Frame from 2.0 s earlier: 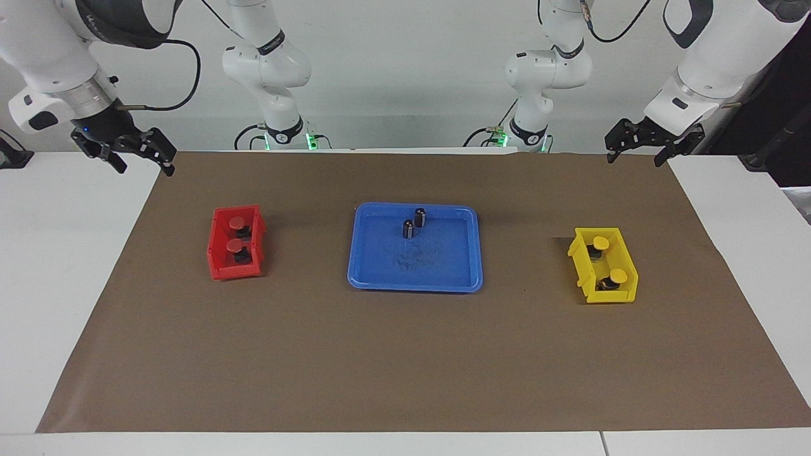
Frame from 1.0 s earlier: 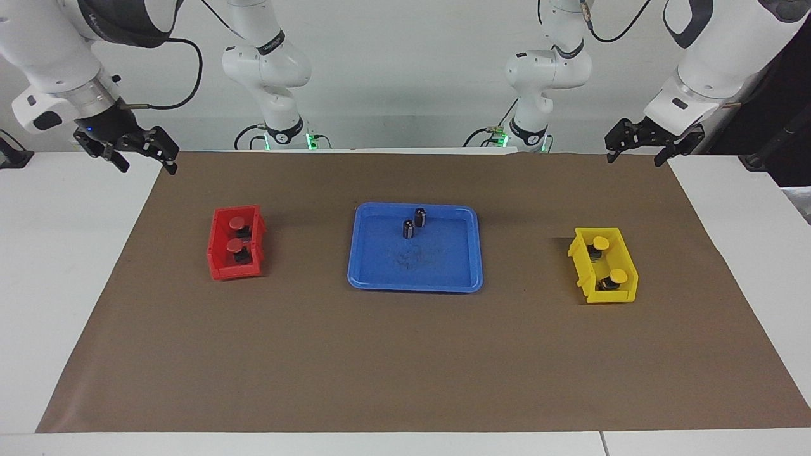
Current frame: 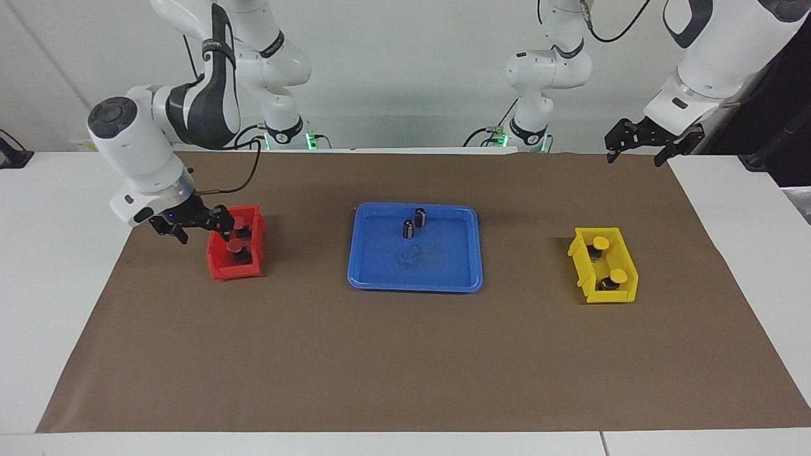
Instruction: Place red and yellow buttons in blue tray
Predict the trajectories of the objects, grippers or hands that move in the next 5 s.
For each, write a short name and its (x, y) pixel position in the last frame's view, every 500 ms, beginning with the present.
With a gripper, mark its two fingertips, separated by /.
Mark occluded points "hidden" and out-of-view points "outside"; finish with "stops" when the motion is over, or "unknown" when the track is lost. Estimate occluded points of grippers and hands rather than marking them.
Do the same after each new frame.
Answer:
red push button: (238, 251) (238, 251) (238, 251) (238, 251) (238, 251) (235, 248) (255, 243) (339, 244) (403, 249) (409, 255) (409, 257)
robot's left gripper: (613, 160)/(657, 162) (613, 160)/(657, 162) (613, 160)/(657, 162) (613, 160)/(657, 162) (613, 160)/(657, 162) (599, 159)/(644, 164) (602, 196)/(642, 196) (624, 255)/(651, 252) (611, 274)/(637, 271) (606, 277)/(631, 275) (608, 281)/(627, 279)
robot's right gripper: (187, 241)/(226, 239) (208, 246)/(238, 244) (220, 247)/(248, 245) (221, 247)/(248, 245) (221, 246)/(245, 244) (227, 247)/(243, 245) (220, 234)/(238, 231) (345, 235)/(363, 235) (400, 243)/(416, 244) (401, 250)/(416, 251) (391, 249)/(416, 251)

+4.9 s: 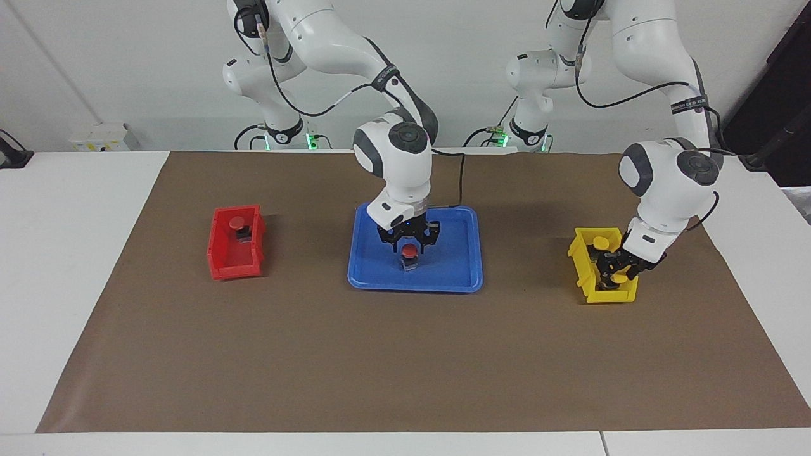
red push button: (239, 228) (239, 228) (239, 228) (239, 228) (239, 228) (239, 228) (239, 228) (239, 228) (251, 223) (294, 223) (343, 239)
yellow push button: (612, 280) (624, 259) (527, 250) (466, 246) (444, 251) (438, 253) stops
robot's left gripper: (605, 280)/(630, 278) (621, 265)/(636, 263) (524, 250)/(540, 246) (448, 240)/(462, 237) (435, 254)/(449, 250) (429, 252)/(445, 248) (444, 239)/(475, 227) (548, 234)/(580, 219) (606, 236)/(640, 233) (599, 245)/(629, 243) (591, 245)/(618, 244)
robot's right gripper: (396, 251)/(420, 252) (298, 238)/(326, 238) (207, 208)/(234, 205) (219, 219)/(243, 216) (220, 225)/(243, 222) (224, 226)/(247, 223) (225, 226)/(247, 222) (230, 226)/(245, 223) (224, 220)/(240, 216) (290, 216)/(307, 215) (349, 236)/(365, 236)

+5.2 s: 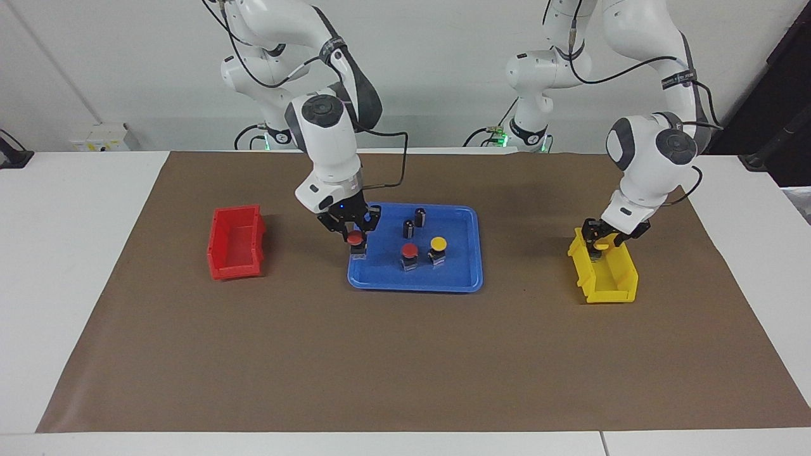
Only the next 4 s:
red push button: (356, 246) (373, 250) stops
yellow push button: (598, 248) (597, 248) (552, 243) (497, 242) (466, 248) stops
robot's left gripper: (590, 246)/(616, 244) (594, 248)/(609, 247) (584, 230)/(601, 226) (477, 243)/(491, 239) (460, 247)/(474, 243) (455, 251)/(476, 245) (467, 232)/(500, 224) (543, 200)/(582, 197) (615, 185)/(655, 183)
robot's right gripper: (347, 240)/(364, 239) (364, 244)/(380, 244) (365, 250)/(381, 249) (367, 251)/(384, 250) (335, 246)/(372, 247) (266, 228)/(306, 232) (176, 202)/(218, 205) (141, 173)/(185, 175) (138, 171)/(183, 174)

